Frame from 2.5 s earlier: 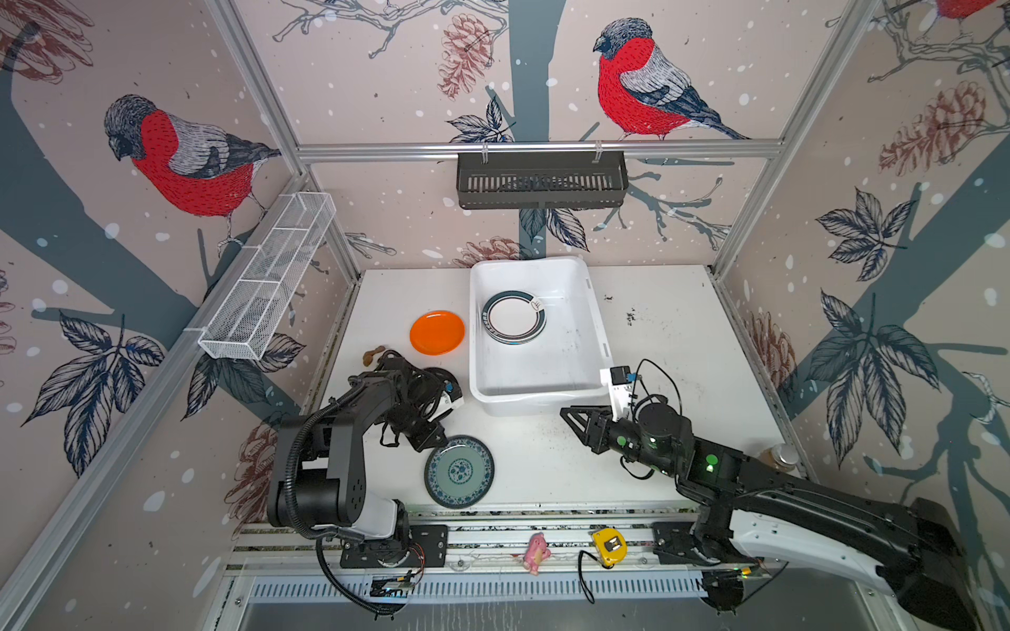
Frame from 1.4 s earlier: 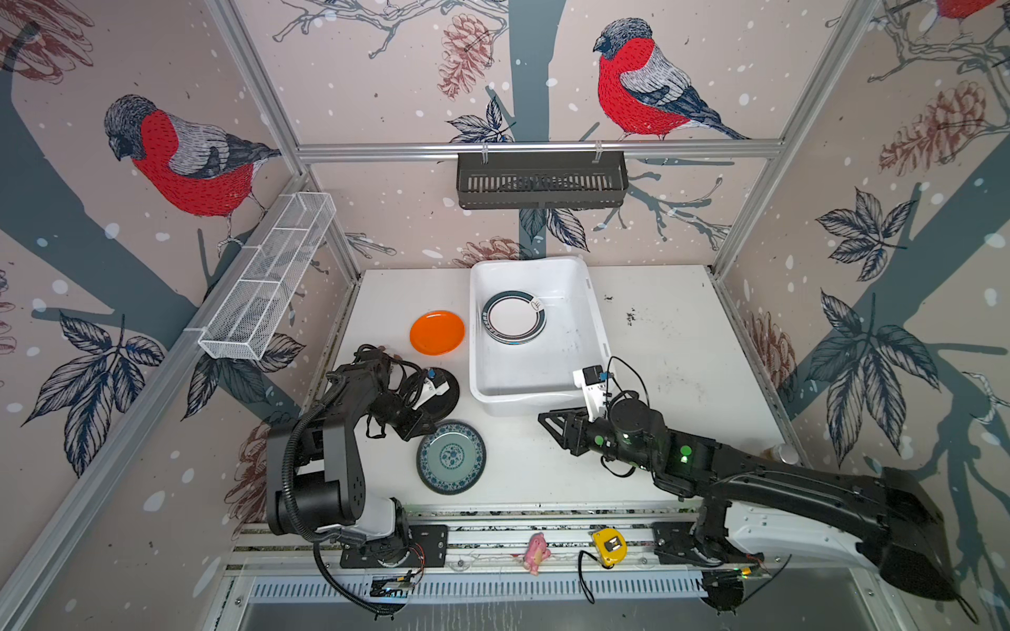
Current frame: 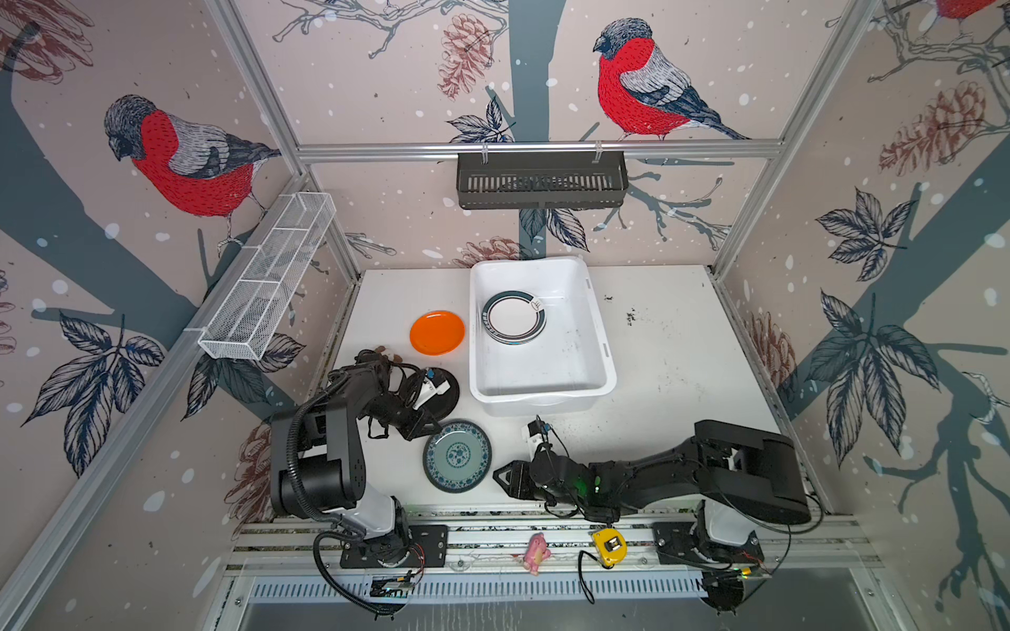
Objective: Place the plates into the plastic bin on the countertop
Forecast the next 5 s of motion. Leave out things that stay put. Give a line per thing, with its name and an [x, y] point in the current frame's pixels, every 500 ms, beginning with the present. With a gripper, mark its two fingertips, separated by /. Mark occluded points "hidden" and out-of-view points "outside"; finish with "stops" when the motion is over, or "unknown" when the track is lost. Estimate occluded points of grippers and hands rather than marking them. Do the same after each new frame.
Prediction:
teal patterned plate: [458, 456] [458, 457] [458, 458] [458, 460] [463, 457] [465, 457] [464, 457] [461, 464] [454, 472] [449, 449] [483, 358]
robot's left gripper: [439, 430]/[440, 431] [440, 431]/[441, 432] [441, 431]/[441, 433] [441, 433]/[442, 435] [438, 425]/[445, 437] [426, 407]/[440, 425] [411, 371]/[431, 386] [396, 339]/[423, 350] [388, 319]/[417, 328] [381, 302]/[413, 313] [385, 295]/[416, 305]
robot's right gripper: [494, 475]/[506, 476] [491, 472]/[501, 474] [485, 468]/[492, 471] [482, 467]/[485, 468] [487, 467]/[488, 468] [490, 468]/[491, 469] [489, 467]/[490, 468] [487, 472]/[488, 473] [483, 480]/[484, 480] [470, 469]/[471, 469] [518, 352]/[519, 352]

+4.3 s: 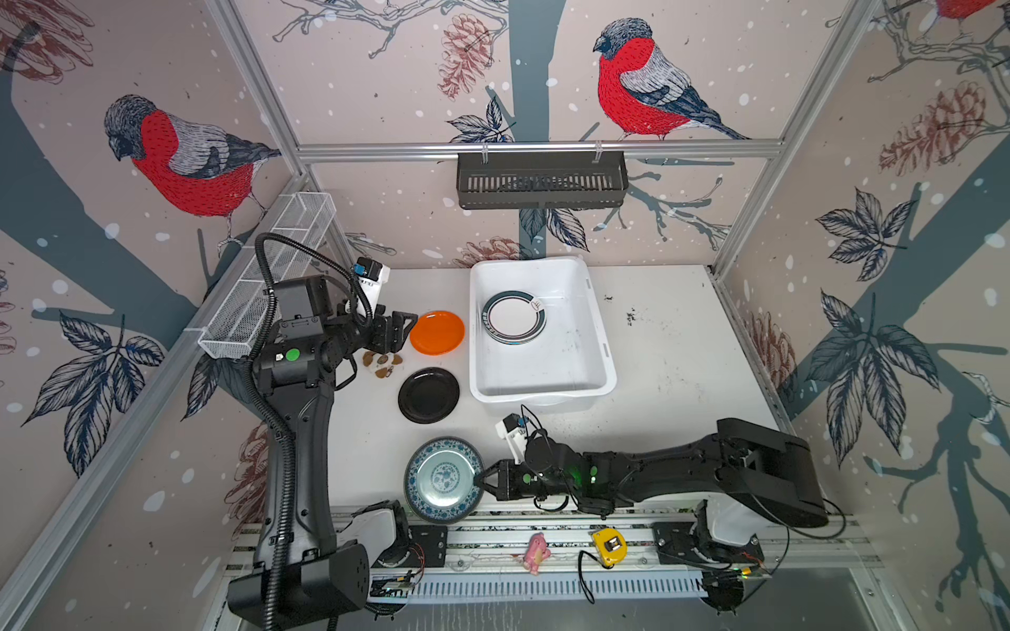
teal patterned plate: [443, 480] [461, 388] [517, 316] [526, 319] [523, 347] [518, 368] stops
robot's left gripper: [385, 308]/[415, 317] [380, 294]/[412, 305] [404, 298]/[432, 310] [419, 311]/[444, 325] [423, 312]/[447, 328] stops
robot's right gripper: [475, 480]/[476, 480] [493, 392]/[494, 392] [549, 317]/[551, 317] [547, 318]/[549, 318] [544, 342]/[546, 342] [539, 358]/[541, 357] [538, 365]/[539, 365] [538, 368]/[540, 367] [535, 367]/[540, 366] [534, 364]/[542, 362] [534, 359]/[545, 357]

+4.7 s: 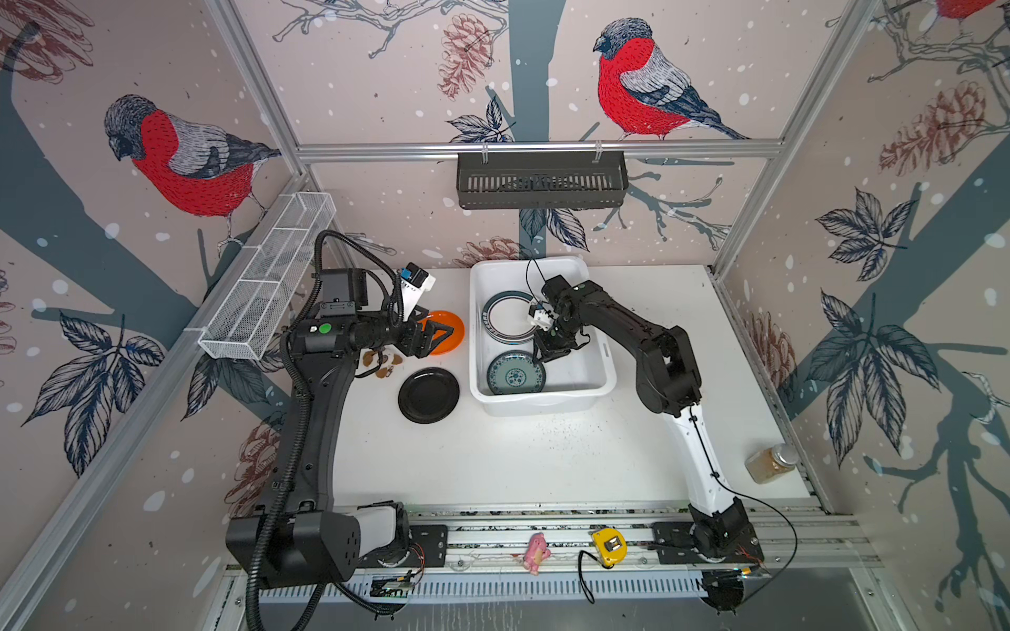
robot's left gripper: [428, 312]/[451, 330] [427, 312]/[452, 332] [422, 314]/[452, 333] [415, 347]/[445, 360] [403, 373]/[428, 379] [405, 377]/[424, 381] [399, 378]/[418, 382] [405, 385]/[418, 388] [414, 387]/[420, 388] stops
robot's right gripper: [533, 362]/[542, 361] [535, 354]/[547, 352] [538, 349]/[550, 347] [539, 336]/[551, 334] [550, 305]/[561, 304] [557, 311]/[568, 311] [561, 314]/[572, 314] [560, 312]/[571, 312] [558, 315]/[568, 316] stops

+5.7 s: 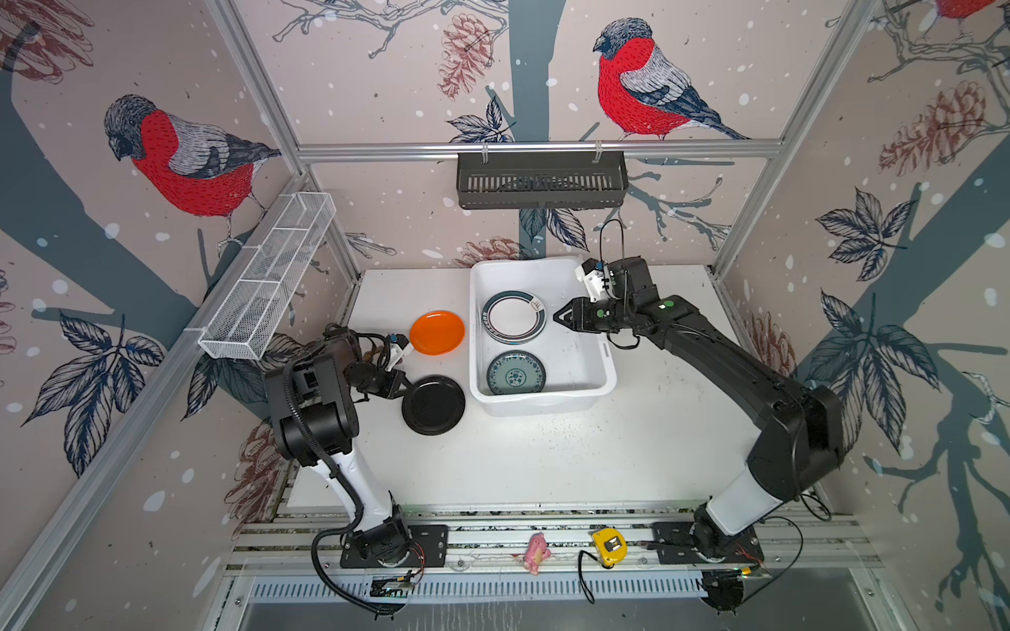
black plate: [432, 405] [427, 396] [422, 387] [421, 384] [424, 379] [423, 366] [422, 353] [424, 343] [436, 338] [444, 337] [449, 339]
robot's left gripper: [411, 391]/[413, 391] [405, 379]/[406, 380] [401, 369]/[402, 370] [400, 367]/[402, 368] [404, 357]/[406, 358] [404, 346]/[406, 347] [401, 332]/[403, 333] [402, 319]/[404, 320] [415, 313]/[417, 314] [423, 312]/[425, 313] [427, 315]/[429, 316]
robot's right gripper: [554, 317]/[564, 318] [553, 316]/[563, 317] [553, 315]/[562, 316] [551, 313]/[560, 314] [549, 313]/[559, 314] [545, 315]/[555, 315] [530, 319]/[540, 319] [504, 320]/[514, 319] [478, 322]/[488, 319] [469, 329]/[477, 327] [471, 335]/[473, 335]

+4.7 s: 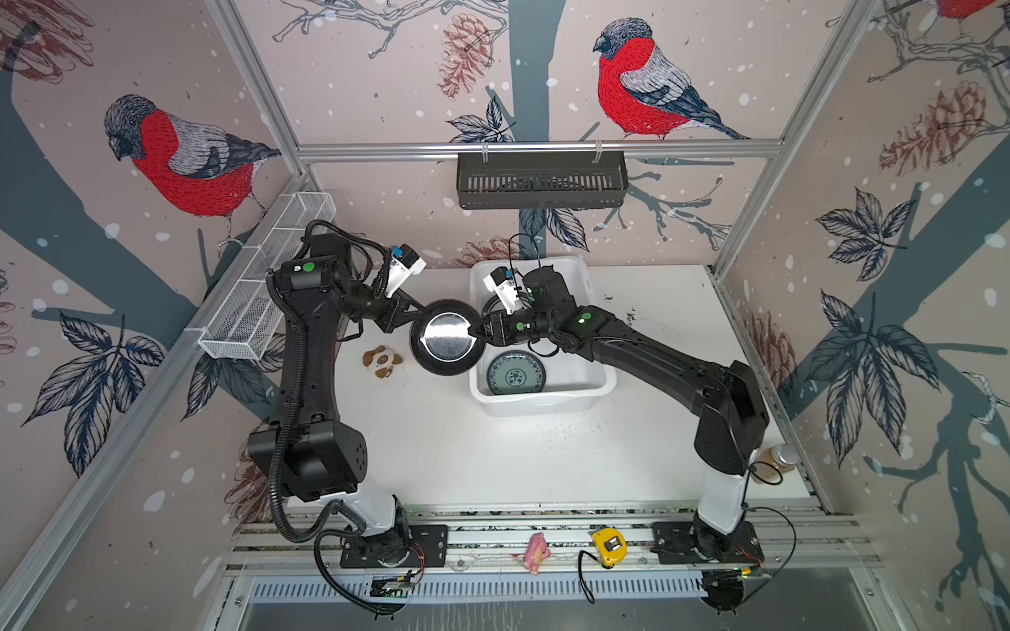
black plate: [447, 336] [450, 341] [475, 325] [526, 320] [529, 330] [532, 328] [536, 326] [534, 334] [525, 358] [523, 363] [522, 367]
robot's left gripper: [425, 311]/[427, 313] [428, 315]/[430, 317] [421, 307]/[437, 322] [422, 313]/[438, 328] [421, 311]/[439, 325] [407, 285]/[431, 297] [385, 276]/[415, 286] [389, 287]/[419, 295] stops
robot's right gripper: [468, 331]/[475, 329] [472, 335]/[474, 335] [497, 323]/[499, 323] [546, 319]/[547, 319] [548, 328]/[550, 328] [547, 319]/[549, 319] [555, 314]/[557, 314] [551, 330]/[553, 330] [542, 353]/[544, 353] [537, 357]/[539, 357] [536, 360]/[539, 360]

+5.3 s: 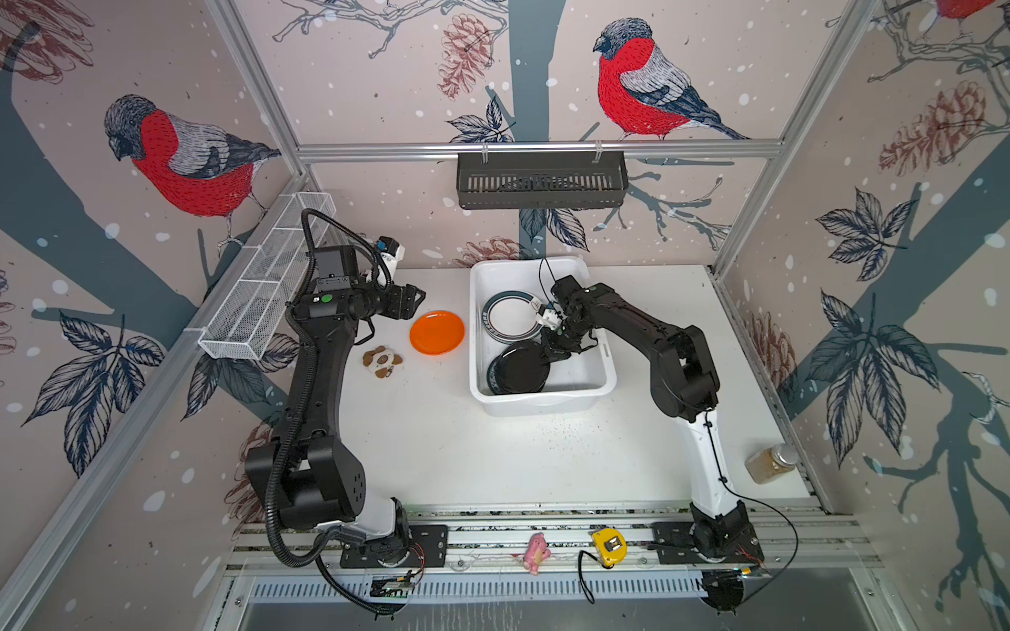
robot's left gripper: [396, 287]/[424, 295] [396, 289]/[424, 297] [396, 294]/[424, 302] [396, 297]/[425, 305] [396, 300]/[427, 309] [394, 306]/[426, 313] [398, 307]/[428, 313] [400, 312]/[428, 318] [405, 316]/[427, 319] [409, 315]/[426, 315] [408, 325]/[424, 324]
robot's right gripper: [538, 362]/[541, 362] [540, 367]/[545, 368] [537, 371]/[543, 371] [538, 371]/[546, 370] [537, 355]/[547, 355] [542, 316]/[552, 316] [546, 293]/[555, 294] [539, 321]/[549, 320] [550, 336]/[559, 335] [556, 347]/[566, 347] [553, 346]/[562, 346]

